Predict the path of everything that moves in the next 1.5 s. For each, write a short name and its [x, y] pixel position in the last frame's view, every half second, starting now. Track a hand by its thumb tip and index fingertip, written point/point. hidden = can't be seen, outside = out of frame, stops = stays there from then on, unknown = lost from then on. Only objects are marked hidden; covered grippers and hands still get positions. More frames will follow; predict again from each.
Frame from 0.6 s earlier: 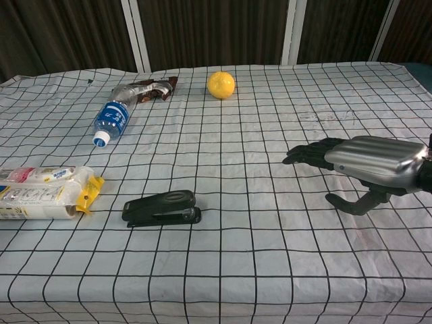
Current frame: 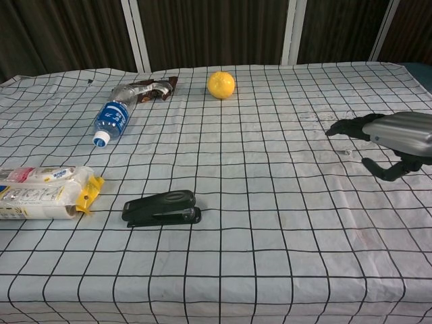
five-fingered robot hand: [363, 160]/[327, 134] [391, 150]/[359, 140] [382, 155]/[350, 143] [379, 163]/[346, 150]

